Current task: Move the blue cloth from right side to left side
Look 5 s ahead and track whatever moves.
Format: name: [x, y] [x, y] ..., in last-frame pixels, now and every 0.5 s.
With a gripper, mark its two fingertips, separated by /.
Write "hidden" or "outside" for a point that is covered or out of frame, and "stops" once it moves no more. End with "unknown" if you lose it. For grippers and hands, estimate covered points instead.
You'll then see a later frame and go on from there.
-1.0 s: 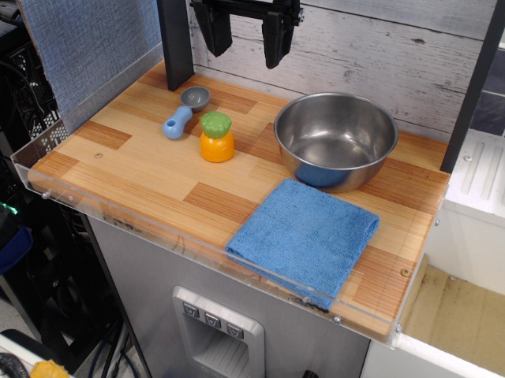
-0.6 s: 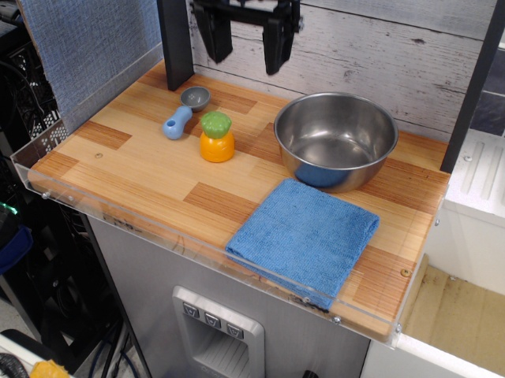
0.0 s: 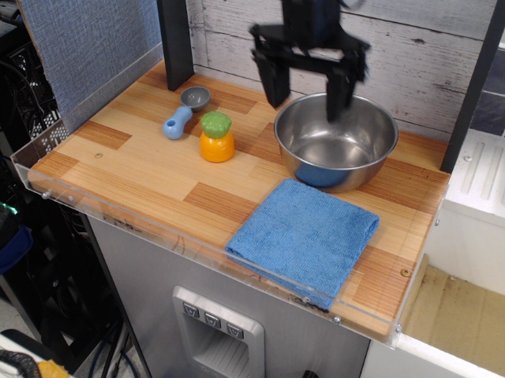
blue cloth: [303, 240] [303, 240] [303, 240] [303, 240] [303, 240] [304, 240] [304, 240] [252, 229] [192, 210] [146, 183] [114, 162]
black robot gripper: [277, 106]/[334, 120] [294, 131]/[350, 152] [296, 177]/[355, 200] [285, 202]/[341, 233] [279, 224]/[331, 260] [280, 232]/[328, 263] [281, 234]/[327, 265] [223, 233]/[271, 256] [158, 211]/[206, 231] [120, 185]/[161, 202] [92, 158]/[132, 174]

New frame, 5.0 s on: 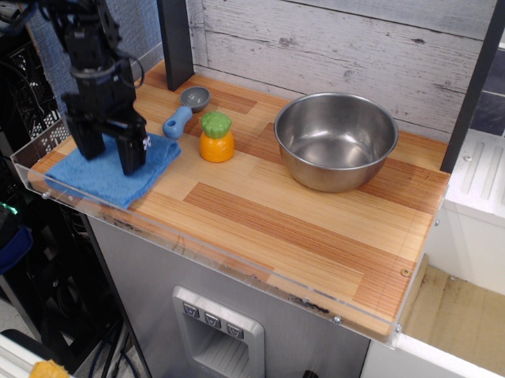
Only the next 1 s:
black robot gripper: [92, 158]/[132, 174] [114, 128]/[159, 140] [136, 98]/[185, 106]

